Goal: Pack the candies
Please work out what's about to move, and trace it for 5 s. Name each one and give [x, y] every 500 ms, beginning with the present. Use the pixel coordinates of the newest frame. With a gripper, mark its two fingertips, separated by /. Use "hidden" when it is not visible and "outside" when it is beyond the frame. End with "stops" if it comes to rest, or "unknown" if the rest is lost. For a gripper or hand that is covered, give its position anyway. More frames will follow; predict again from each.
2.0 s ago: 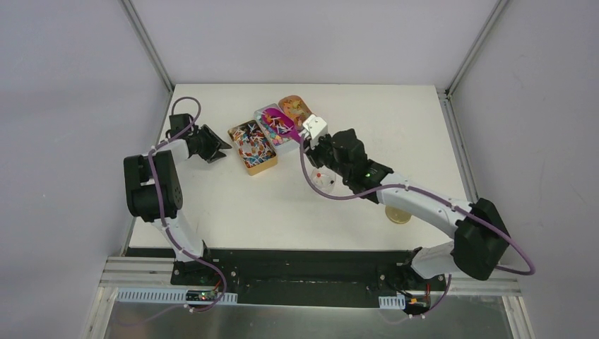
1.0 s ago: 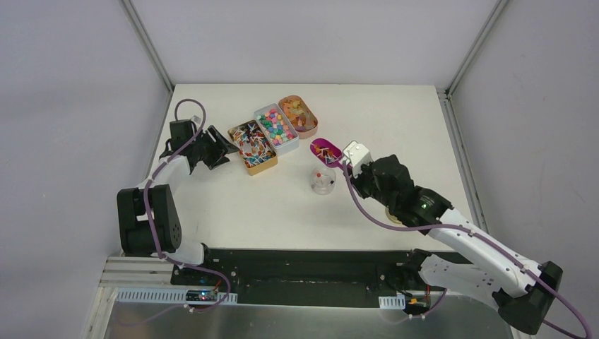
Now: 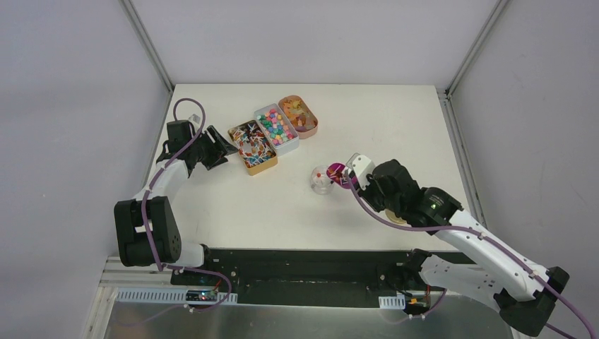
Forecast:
magenta plastic scoop: [342, 176] [341, 179] [340, 181] [338, 180] [320, 164] [267, 144] [260, 146] [255, 149] [251, 151] hidden hidden
robot's left gripper: [227, 159]/[236, 150] [226, 159]/[236, 150] [226, 159]/[236, 151] [224, 157]/[233, 149] [221, 147]/[230, 138] [220, 146]/[227, 136] [210, 136]/[216, 125] [216, 141]/[220, 131] [220, 141]/[223, 132] [223, 141]/[227, 132] [225, 139]/[228, 131]
robot's right gripper: [364, 193]/[369, 189] [363, 195]/[366, 190] [364, 194]/[367, 189] [365, 193]/[369, 187] [348, 176]/[351, 170] [303, 158]/[306, 152] [278, 153]/[282, 149] [272, 159]/[275, 155] [269, 159]/[272, 154] [264, 154]/[268, 150] [260, 152]/[264, 148]

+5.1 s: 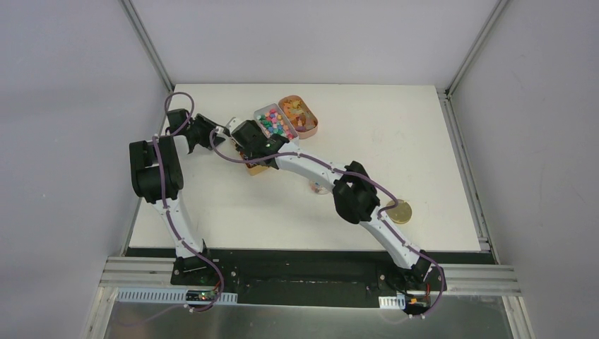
magenta plastic scoop: hidden hidden [247, 148] [247, 146] [249, 143] [258, 130] [281, 119] [313, 135] [329, 163] [332, 177] [331, 180]
robot's left gripper: [225, 139]/[228, 130] [225, 136]/[228, 128] [225, 133]/[228, 123] [223, 133]/[227, 123] [217, 133]/[221, 123] [213, 125]/[219, 115] [219, 134]/[230, 120] [230, 136]/[243, 125] [228, 136]/[242, 126] stops
robot's right gripper: [259, 153]/[263, 149] [260, 155]/[264, 151] [262, 154]/[266, 151] [264, 153]/[268, 149] [269, 155]/[273, 151] [277, 151]/[282, 147] [298, 143]/[303, 139] [333, 160]/[339, 156] [348, 187]/[353, 184] [349, 200]/[354, 197] [351, 204]/[356, 201]

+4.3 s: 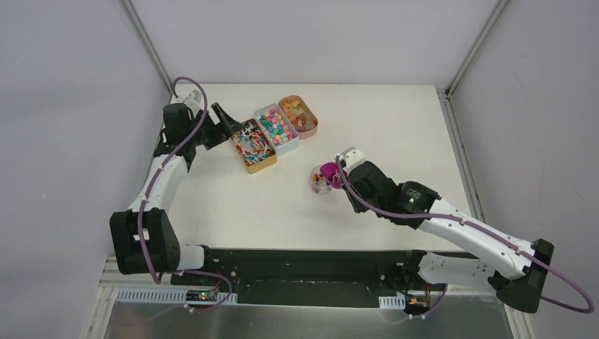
magenta plastic scoop: [332, 175] [332, 179] [331, 183] [330, 186] [330, 185] [315, 170] [291, 150] [273, 144] [264, 142] [261, 146] [256, 150]
robot's left gripper: [227, 137]/[242, 127] [225, 137]/[241, 127] [224, 139]/[240, 129] [222, 140]/[239, 129] [218, 144]/[237, 131] [220, 143]/[236, 132] [236, 134]/[248, 126] [248, 137]/[257, 129] [247, 145]/[255, 138] [223, 136]/[238, 123] [206, 132]/[217, 119]
robot's right gripper: [351, 196]/[356, 193] [350, 204]/[355, 201] [350, 202]/[356, 198] [348, 200]/[353, 196] [349, 197]/[354, 194] [337, 187]/[343, 183] [311, 164]/[316, 160] [289, 156]/[293, 152] [280, 148]/[284, 143] [272, 148]/[277, 144] [263, 147]/[267, 144]

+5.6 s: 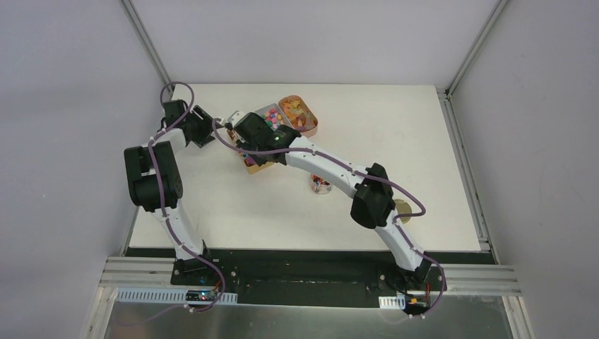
magenta plastic scoop: [250, 155] hidden hidden [241, 153] [241, 151] [241, 150] [240, 143] [243, 139] [253, 135] [272, 126] [304, 130]
robot's left gripper: [214, 138]/[221, 127] [219, 141]/[225, 131] [220, 139]/[225, 131] [221, 139]/[225, 131] [221, 140]/[226, 130] [221, 140]/[226, 131] [221, 135]/[226, 124] [218, 131]/[224, 120] [216, 138]/[221, 130] [226, 151]/[229, 147] [238, 159]/[241, 155]
robot's right gripper: [259, 156]/[263, 152] [258, 161]/[262, 157] [256, 159]/[260, 156] [256, 160]/[260, 156] [257, 159]/[261, 155] [256, 156]/[260, 153] [256, 155]/[260, 152] [260, 155]/[264, 151] [269, 152]/[273, 148] [288, 145]/[293, 142] [322, 152]/[327, 148]

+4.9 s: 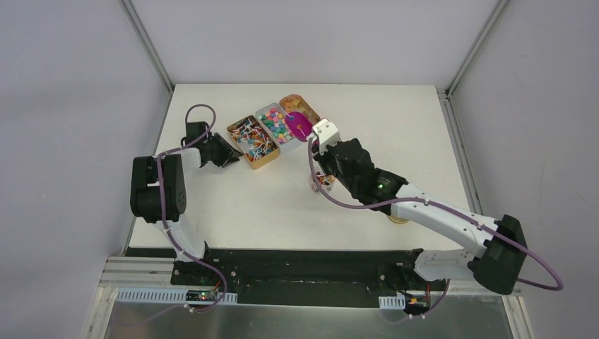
magenta plastic scoop: [300, 127] [326, 150] [328, 166] [329, 182] [332, 179] [335, 172] [334, 155] [324, 137] [315, 119] [310, 118] [304, 120]
robot's left gripper: [238, 159]/[240, 155] [228, 155]/[238, 142] [228, 144]/[245, 131] [228, 157]/[247, 147] [227, 158]/[246, 149] [224, 161]/[243, 151] [223, 162]/[243, 152] [226, 156]/[243, 145] [229, 122]/[241, 110] [226, 111]/[235, 99] [238, 96]/[242, 89]
robot's right gripper: [317, 150]/[322, 147] [344, 170]/[349, 167] [350, 185]/[355, 181] [348, 198]/[353, 194] [349, 197]/[353, 193] [350, 190]/[355, 186] [353, 154]/[358, 151] [331, 114]/[336, 111] [325, 120]/[330, 117] [322, 123]/[326, 120] [317, 126]/[321, 122]

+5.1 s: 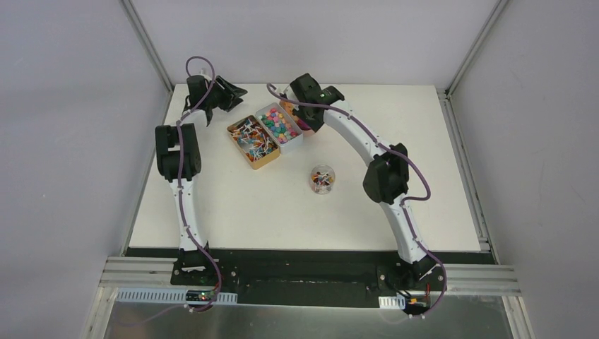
magenta plastic scoop: [303, 121] [302, 121] hidden [299, 114] [301, 115] [305, 112] [310, 108] [316, 117] [326, 140] [336, 165] [341, 178]
robot's left gripper: [241, 99]/[245, 91] [245, 94]/[248, 87] [245, 95]/[248, 88] [240, 93]/[243, 86] [233, 87]/[237, 80] [226, 90]/[234, 82] [221, 98]/[237, 86] [228, 122]/[246, 114] [226, 137]/[246, 130] [224, 141]/[246, 134] [221, 143]/[243, 135]
robot's right gripper: [318, 126]/[321, 122] [317, 126]/[320, 123] [316, 129]/[320, 125] [319, 132]/[322, 128] [320, 134]/[324, 131] [322, 134]/[327, 131] [324, 128]/[329, 126] [336, 138]/[340, 134] [352, 162]/[356, 158] [363, 180]/[366, 175] [371, 187]/[373, 181]

